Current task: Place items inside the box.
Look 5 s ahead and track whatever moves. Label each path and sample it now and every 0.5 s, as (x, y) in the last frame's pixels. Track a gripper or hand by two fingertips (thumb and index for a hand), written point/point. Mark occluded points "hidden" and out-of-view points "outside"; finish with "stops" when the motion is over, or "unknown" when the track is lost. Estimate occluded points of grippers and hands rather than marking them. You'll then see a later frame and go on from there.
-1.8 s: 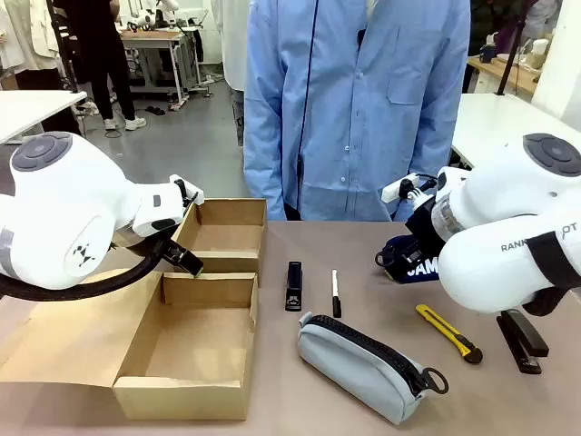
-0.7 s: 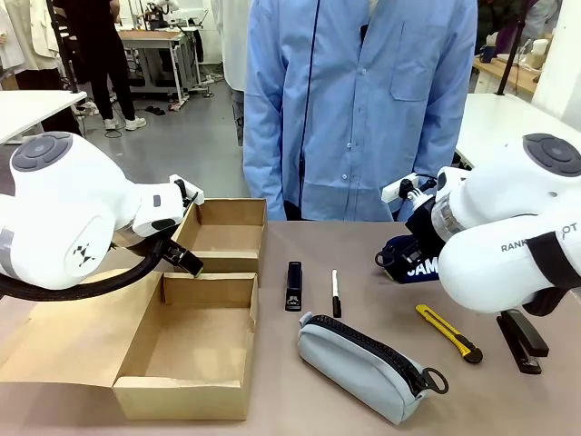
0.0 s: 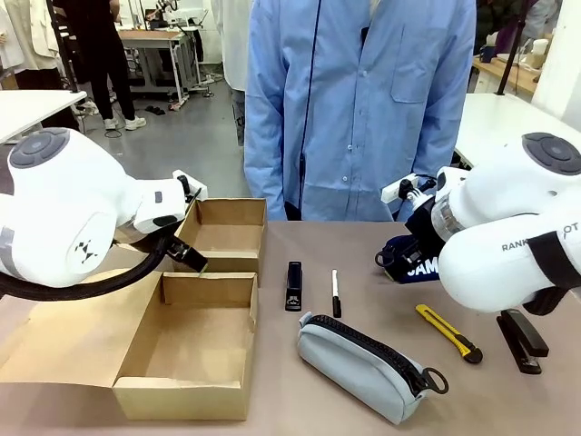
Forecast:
black stapler: (523, 341) (523, 341) (523, 341) (523, 341) (523, 341) (523, 341) (523, 341) (468, 249) (371, 192) (256, 211) (212, 239)
hand on the left: outside outside outside outside outside outside outside (302, 196)/(297, 206) (314, 187)/(308, 200) (261, 211)/(247, 217) (223, 228)/(199, 233)
hand on the right: outside outside outside outside (393, 213)/(399, 220) (438, 232)/(452, 250) (506, 332)/(549, 354) (452, 240)/(492, 259) (369, 172)/(387, 195) (361, 184)/(365, 200) outside
robot's left gripper: (211, 257)/(182, 237) (203, 225)/(172, 212) (18, 136)/(28, 175) outside outside outside stops
robot's right gripper: (421, 253)/(391, 273) (435, 232)/(398, 231) outside outside outside outside outside outside outside outside (573, 234)/(552, 197)

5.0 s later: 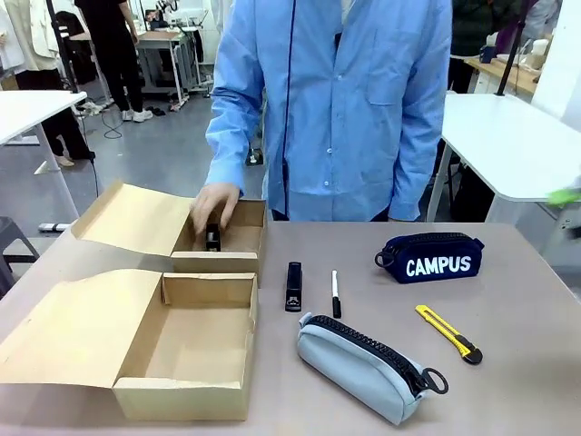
navy CAMPUS pencil case: (432, 257) (432, 257) (432, 257) (432, 257) (432, 258) hidden (368, 184) (289, 191) (237, 212) (237, 227) (238, 232)
hand on the left: (223, 228)/(199, 233) outside outside outside outside (298, 193)/(292, 204) (328, 183)/(322, 195) (282, 171)/(266, 178) (241, 188)/(221, 188) (246, 208)/(226, 207) (249, 217)/(228, 219)
hand on the right: outside outside outside outside (414, 226)/(426, 237) outside (363, 163)/(358, 174) (371, 195)/(373, 202) outside outside outside
robot's right gripper: (573, 234)/(552, 197) (424, 264)/(387, 242) (434, 271)/(394, 251) (360, 283)/(317, 276) (320, 277)/(279, 273) (349, 311)/(299, 300) (427, 383)/(367, 381) (428, 360)/(370, 351) (413, 316)/(360, 303) (360, 273)/(315, 266) (328, 274)/(286, 274)

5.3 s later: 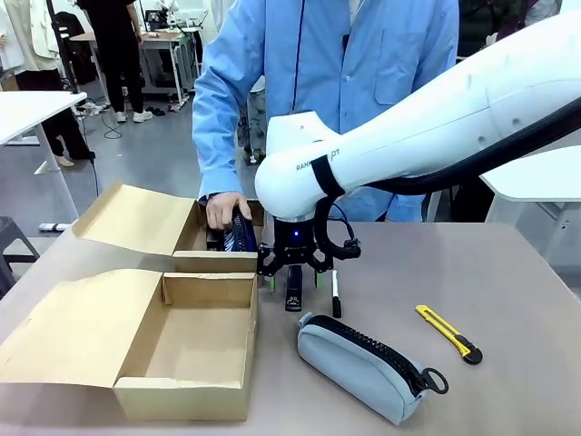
black stapler: (294, 286) (294, 286) (294, 286) (300, 284) (299, 280) (328, 295) (364, 316) (303, 325) (220, 336) (202, 324) (206, 335)
hand on the left: (250, 218)/(228, 224) (243, 195)/(225, 205) (230, 160)/(220, 171) outside outside outside outside outside outside outside (346, 279)/(332, 290)
robot's right gripper: (318, 286)/(277, 287) (316, 292)/(286, 293) (305, 293)/(295, 293) (305, 299)/(299, 299) (303, 298)/(303, 298) (323, 294)/(323, 294) (370, 333)/(370, 333) (307, 352)/(307, 352) (229, 348)/(229, 348) (210, 334)/(210, 334) (236, 330)/(199, 337)

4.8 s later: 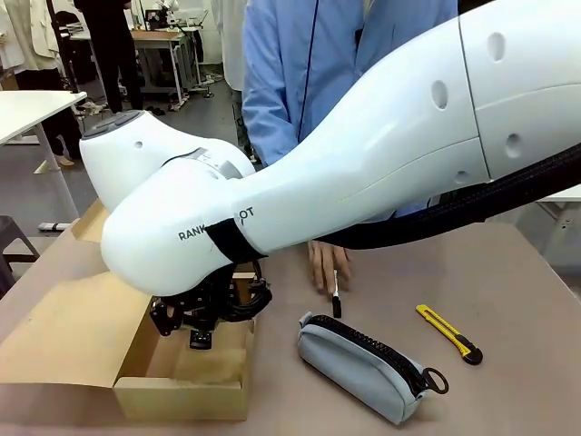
black stapler: (203, 325) (210, 350) (212, 356) stops
white pen with black cap: (336, 293) (337, 283) hidden hidden hidden hidden (202, 244) stops
hand on the left: (348, 280)/(331, 292) (345, 278)/(333, 287) outside outside outside outside (298, 185)/(302, 204) outside outside outside outside
robot's right gripper: (232, 329)/(195, 337) (242, 326)/(194, 335) (243, 321)/(191, 330) (244, 318)/(189, 325) (250, 321)/(194, 327) (300, 303)/(239, 301) (394, 299)/(340, 275) (394, 299)/(340, 275) (394, 299)/(340, 275) (423, 304)/(379, 273) outside

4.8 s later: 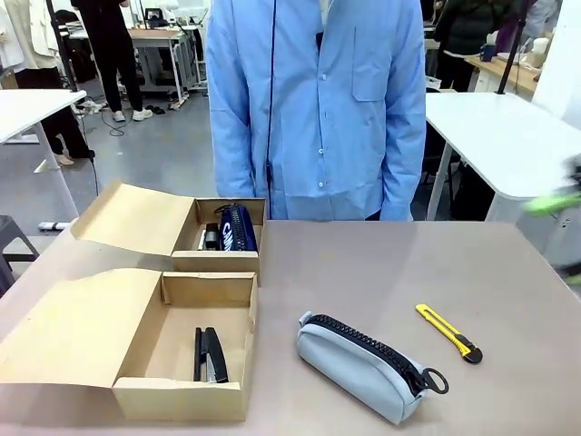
yellow utility knife: (449, 334) (449, 334) (449, 334) (449, 334) (450, 333) (446, 314) (406, 235) hidden (203, 222) (202, 229) (199, 242)
hand on the left: outside outside outside outside outside outside (300, 207)/(294, 216) (303, 189)/(298, 204) (242, 205)/(232, 213) (213, 219)/(199, 228) (218, 224)/(202, 240)
hand on the right: outside outside outside (429, 252)/(437, 273) (438, 288)/(453, 313) (445, 320)/(469, 348) (403, 237)/(417, 259) (351, 189)/(352, 213) (371, 201)/(374, 214) outside outside
robot's right gripper: (561, 275)/(532, 211) outside outside outside outside outside outside (552, 316)/(524, 290) (463, 316)/(430, 322) (437, 309)/(407, 324) (378, 318)/(349, 341)

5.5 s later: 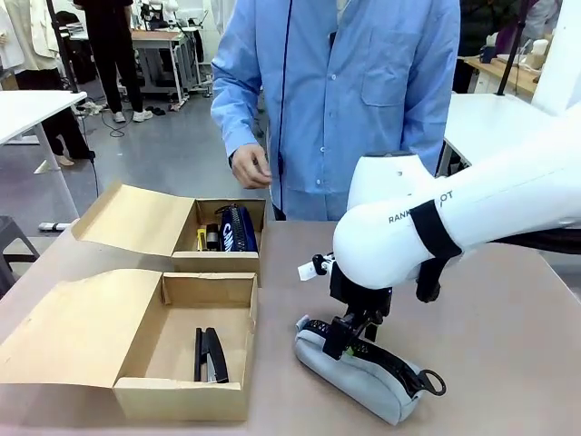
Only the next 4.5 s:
light gray pencil case: (363, 371) (359, 373) (353, 379) (351, 385) (354, 384) (354, 372) (352, 354) (343, 330) (332, 329) (297, 315)
cardboard box with hinged lid: (172, 231) (172, 231) (172, 231) (172, 231) (172, 231) (172, 231) (172, 231) (172, 231) (172, 231) (206, 212)
hand on the left: (270, 175)/(269, 183) (267, 195)/(259, 200) outside outside outside outside outside outside (176, 178)/(179, 191) (178, 134)/(180, 151)
hand on the right: outside outside outside outside outside outside outside (322, 182)/(322, 197) (165, 203)/(147, 233) (169, 179)/(144, 223)
robot's right gripper: (371, 342)/(343, 365) (364, 336)/(334, 355) (358, 352)/(328, 372) (341, 382)/(337, 386) (341, 382)/(338, 385) (342, 382)/(339, 384) (343, 337)/(339, 339) (334, 299)/(329, 298) (323, 299)/(318, 298) (297, 282)/(290, 280)

